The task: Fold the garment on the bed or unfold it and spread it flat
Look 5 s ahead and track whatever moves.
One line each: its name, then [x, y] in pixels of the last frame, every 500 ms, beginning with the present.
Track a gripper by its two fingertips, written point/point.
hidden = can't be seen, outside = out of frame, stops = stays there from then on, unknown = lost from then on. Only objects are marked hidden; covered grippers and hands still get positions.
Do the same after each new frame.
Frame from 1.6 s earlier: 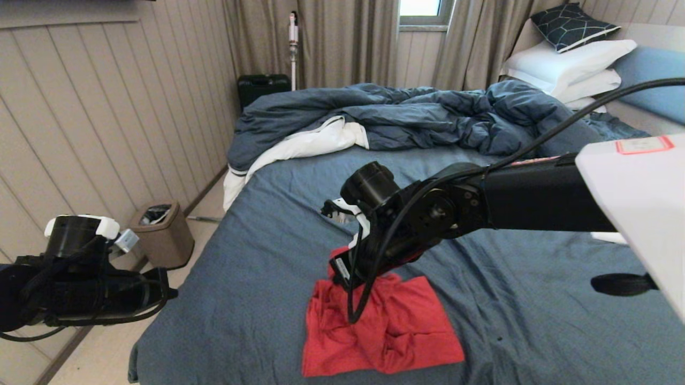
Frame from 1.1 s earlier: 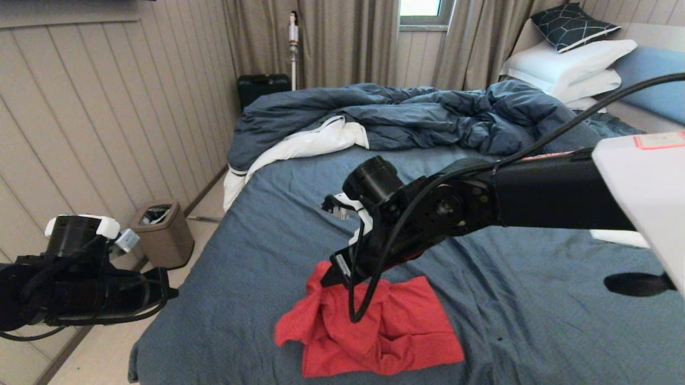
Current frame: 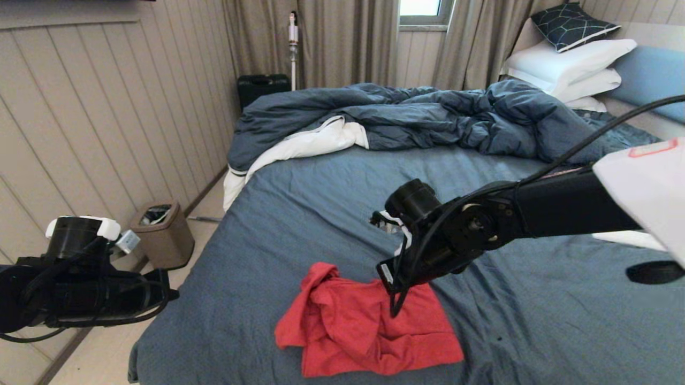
robot's left gripper: [174, 303]/[175, 303] [174, 303]/[175, 302] [175, 303]/[176, 302] [179, 294]/[180, 294] [243, 288]/[244, 288] [292, 298]/[293, 298] [316, 303]/[317, 303] [304, 302]/[305, 302] [282, 297]/[283, 297] [271, 279]/[272, 279] [210, 258]/[211, 258]
robot's right gripper: [391, 287]/[392, 286] [355, 304]/[356, 303] [345, 346]/[346, 345] [365, 301]/[366, 300] [405, 302]/[407, 301] [418, 312]/[420, 311] [419, 324]/[421, 323] [429, 328]/[431, 327] [435, 328]/[437, 327] [426, 321]/[428, 321] [463, 282]/[465, 281]

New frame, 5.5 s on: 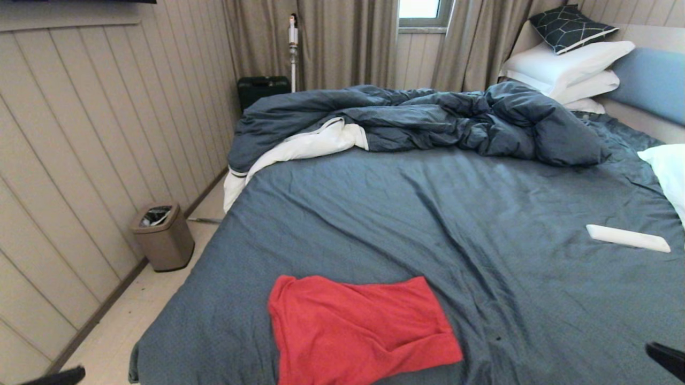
robot's left gripper: [84, 380]/[85, 380] outside outside outside outside outside outside outside [44, 370]/[45, 370] [125, 319]/[126, 319] [140, 367]/[141, 367]
robot's right gripper: [644, 348]/[647, 348] outside outside outside outside outside outside outside [625, 280]/[627, 280] [508, 209]/[510, 210] [384, 247]/[385, 247]

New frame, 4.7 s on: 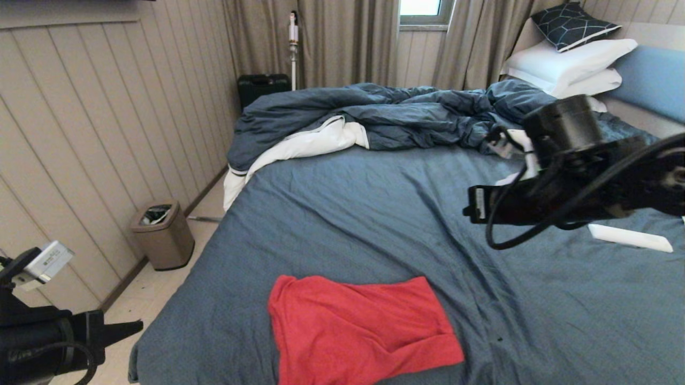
red garment: [358, 332] [358, 332] [358, 332] [358, 332] [358, 332] [359, 332] [363, 329] [377, 315] [389, 313] [416, 312] [426, 316]
robot's left gripper: [137, 333]/[138, 332] [142, 373]/[143, 372] [150, 356]/[151, 356] [152, 363]/[153, 362] [156, 361]/[157, 361] [157, 364]/[158, 363] [158, 363]/[159, 362] [159, 363]/[160, 362] [158, 364]/[159, 363] stops
robot's right gripper: [463, 216]/[465, 216] [360, 262]/[361, 261] [353, 289]/[354, 288] [320, 306]/[347, 289] [301, 329]/[339, 302] [308, 332]/[334, 312] [322, 313]/[324, 311] [358, 280]/[360, 279] [432, 251]/[434, 250] [501, 253]/[503, 252] [534, 274]/[536, 274]

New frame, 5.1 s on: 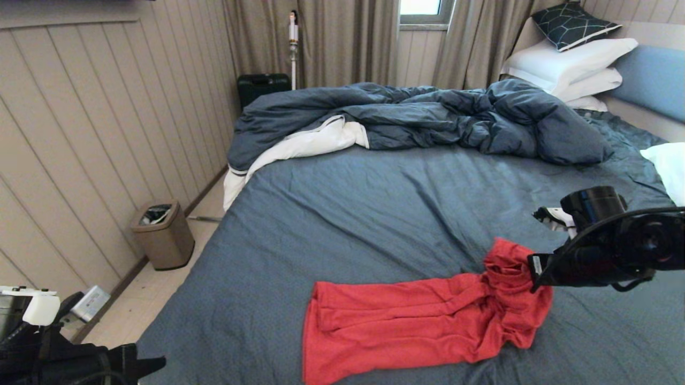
red garment: [428, 317] [433, 318] [437, 319] [437, 321] [437, 321] [441, 322] [446, 322] [450, 323] stops
robot's left gripper: [160, 370]/[161, 370] [161, 372]/[162, 372] [163, 374]/[164, 374] [163, 374]/[164, 374] [163, 375]/[164, 374] [164, 376]/[165, 376] [164, 378]/[165, 377] [165, 380]/[166, 379] [167, 370]/[168, 370] [213, 321]/[214, 321] [271, 324]/[285, 322]
robot's right gripper: [538, 279]/[540, 279] [552, 280]/[555, 280] [548, 284]/[571, 285] [530, 274]/[575, 277] [508, 288]/[510, 288] [506, 295]/[508, 295] [550, 323]/[552, 323] [609, 351]/[611, 352] [630, 331]/[633, 331] [579, 263]/[580, 263] [547, 205]/[549, 206]

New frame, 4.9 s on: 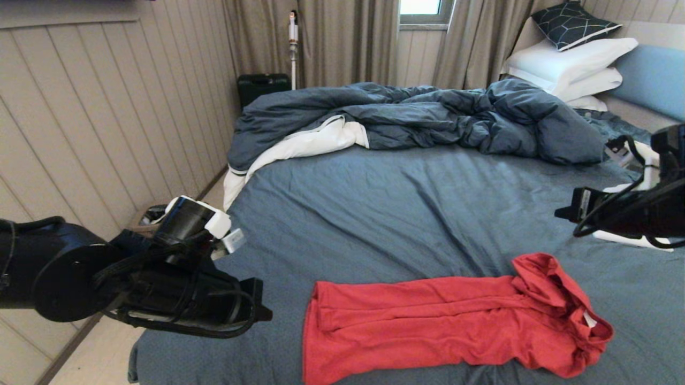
red garment: [453, 323] [453, 323] [453, 323] [453, 323] [453, 323] [451, 323] [438, 323] [408, 318] [377, 312] stops
robot's left gripper: [263, 323]/[267, 323] [277, 324]/[311, 324] [290, 323]/[336, 327] [295, 329]/[345, 337] [310, 328]/[338, 332] [324, 329]/[325, 329] [297, 328]/[298, 328] [265, 302]/[266, 302] [241, 292]/[243, 292] [240, 294]/[241, 294] [245, 297]/[247, 297]
robot's right gripper: [554, 217]/[555, 218] [531, 197]/[532, 198] [523, 198]/[525, 198] [521, 201]/[522, 202] [521, 203]/[522, 203] [519, 206]/[520, 206] [517, 207]/[519, 208] [517, 208]/[518, 208] [515, 209]/[517, 210] [514, 211]/[515, 211] [465, 250]/[466, 250]

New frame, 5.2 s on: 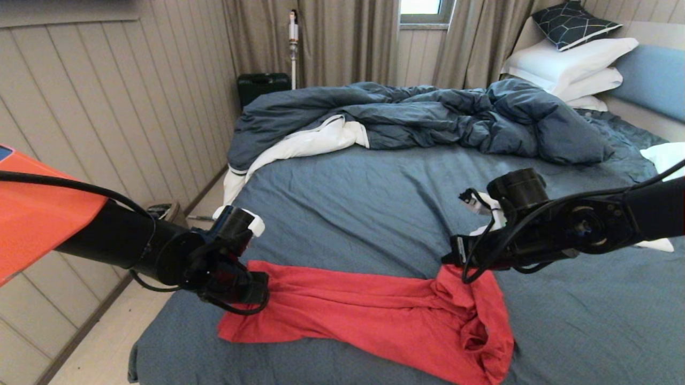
red garment: [376, 314] [377, 316] [378, 317] [384, 318] stops
robot's left gripper: [248, 299]/[249, 300] [256, 299]/[257, 299] [256, 301]/[258, 301] [259, 302]/[260, 302] [262, 296]/[263, 296] [249, 298]/[277, 301] [226, 283]/[268, 284] [201, 275]/[240, 273] [220, 288]/[221, 288] [261, 271]/[262, 271] [263, 275]/[273, 277]
robot's right gripper: [447, 264]/[448, 264] [436, 285]/[437, 285] [465, 305]/[466, 305] [530, 306]/[531, 306] [548, 288]/[549, 288] [548, 281]/[549, 281] [546, 277]/[547, 278] [529, 274]/[530, 274] [499, 262]/[501, 261] [489, 268]/[490, 268] [488, 270]/[489, 270]

